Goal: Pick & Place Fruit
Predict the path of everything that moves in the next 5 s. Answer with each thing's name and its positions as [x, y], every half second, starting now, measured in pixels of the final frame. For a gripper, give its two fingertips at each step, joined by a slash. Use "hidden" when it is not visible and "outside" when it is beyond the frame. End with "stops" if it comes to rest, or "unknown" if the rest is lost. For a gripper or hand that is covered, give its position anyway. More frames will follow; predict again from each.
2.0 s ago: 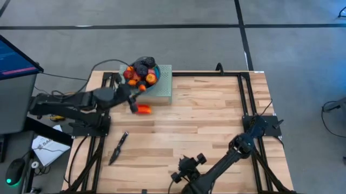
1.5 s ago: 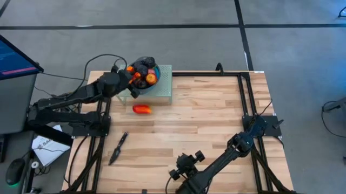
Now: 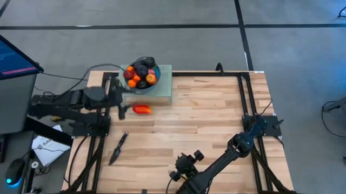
red-orange mango: [142, 109] [142, 109] [142, 109] [142, 109] [142, 109] [144, 109] [146, 109] [148, 109] [151, 115] [153, 128] [154, 134]
robot's left gripper: [137, 91]/[139, 101] [136, 134]/[133, 144] [129, 138]/[129, 146] [135, 120]/[139, 131] [132, 106]/[139, 115] [142, 116]/[145, 126] [143, 111]/[147, 121] [143, 105]/[148, 115] [146, 111]/[149, 120] [149, 127]/[148, 137] [150, 130]/[147, 143]
robot's right gripper: [178, 155]/[181, 153] [172, 154]/[175, 151] [166, 159]/[169, 156] [166, 158]/[168, 155] [162, 154]/[165, 151] [162, 153]/[165, 151] [161, 153]/[164, 150] [158, 155]/[161, 153] [158, 155]/[161, 153] [162, 162]/[164, 159] [165, 159]/[168, 156]

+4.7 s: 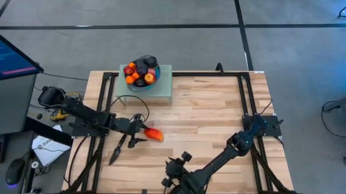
red-orange mango: [154, 134] [154, 134] [154, 138] [156, 139] [156, 140] [155, 141] [157, 138] [161, 132] [164, 127] [165, 128] [171, 129]
robot's left gripper: [149, 130]/[148, 140] [150, 130]/[148, 142] [150, 131]/[148, 143] [151, 132]/[149, 144] [151, 132]/[149, 143] [152, 130]/[149, 142] [145, 139]/[141, 150] [143, 139]/[139, 149] [143, 139]/[138, 149] [142, 140]/[138, 151] [142, 141]/[137, 151]
robot's right gripper: [166, 160]/[168, 157] [164, 155]/[167, 152] [167, 162]/[170, 159] [164, 161]/[167, 158] [168, 162]/[174, 156] [158, 161]/[169, 150] [152, 142]/[159, 132] [150, 144]/[157, 134] [163, 141]/[163, 128] [161, 130]/[158, 119] [165, 135]/[160, 124]

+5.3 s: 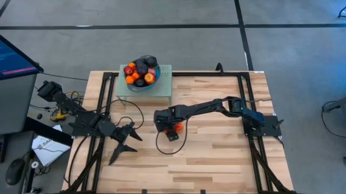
red-orange mango: [174, 128] [176, 129] [181, 132] [185, 134] [174, 123] [151, 94] [147, 62] [151, 60] [150, 62] [148, 65] [148, 66]
robot's left gripper: [142, 141]/[137, 151] [142, 141]/[137, 151] [142, 142]/[137, 152] [141, 142]/[137, 152] [141, 142]/[137, 152] [144, 138]/[140, 149] [145, 134]/[141, 145] stops
robot's right gripper: [166, 134]/[164, 125] [168, 135]/[167, 125] [173, 133]/[173, 123] [183, 139]/[183, 129] [175, 137]/[176, 130] [145, 93]/[149, 85] [145, 63]/[150, 58] [148, 61]/[155, 56] [146, 65]/[153, 60] [144, 68]/[151, 62] [143, 69]/[151, 61]

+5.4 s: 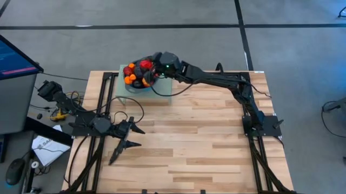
robot's left gripper: [145, 134]/[142, 145] [145, 134]/[141, 145] [142, 139]/[140, 149] [125, 159]/[124, 167] [108, 156]/[113, 161] [110, 148]/[118, 154] [111, 146]/[118, 151] [112, 146]/[119, 150] [114, 143]/[121, 148] [117, 141]/[120, 143] [120, 141]/[122, 143]
robot's right gripper: [141, 67]/[149, 59] [143, 78]/[149, 66] [162, 129]/[166, 118] [170, 138]/[176, 130] [164, 135]/[171, 126] stops

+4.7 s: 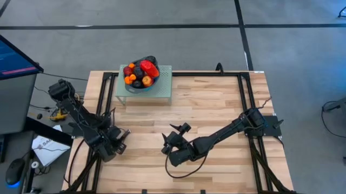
black knife: [117, 144] [121, 143] [117, 120] [116, 103] [119, 97] [122, 91] [124, 86] stops
robot's left gripper: [119, 140]/[121, 142] [122, 141]/[124, 142] [120, 114]/[121, 115] [114, 99]/[116, 99] [118, 90]/[121, 90] [123, 87]/[125, 87] [123, 82]/[126, 82] [122, 80]/[127, 80] [118, 79]/[123, 79] [116, 86]/[117, 87] [117, 89]/[117, 89]
robot's right gripper: [163, 133]/[170, 125] [163, 133]/[170, 125] [163, 133]/[170, 125] [159, 134]/[166, 125] [161, 138]/[168, 129] [161, 140]/[168, 131] [160, 141]/[167, 132] [160, 142]/[167, 132] [160, 143]/[167, 133] [173, 139]/[174, 133] [195, 117]/[195, 117]

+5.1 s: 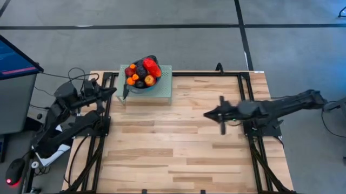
robot's left gripper: [117, 89]/[117, 89] [119, 89]/[120, 89] [120, 89]/[120, 89] [120, 90]/[120, 90] [131, 101]/[131, 101] [135, 105]/[135, 105] [136, 113]/[136, 113] [136, 113]/[136, 113] stops
robot's right gripper: [202, 115]/[202, 115] [222, 112]/[222, 112] [219, 115]/[219, 115] [217, 112]/[217, 112] [217, 113]/[217, 113] [217, 113]/[217, 113] [217, 113]/[217, 113] [217, 113]/[217, 113] [218, 116]/[218, 116] stops

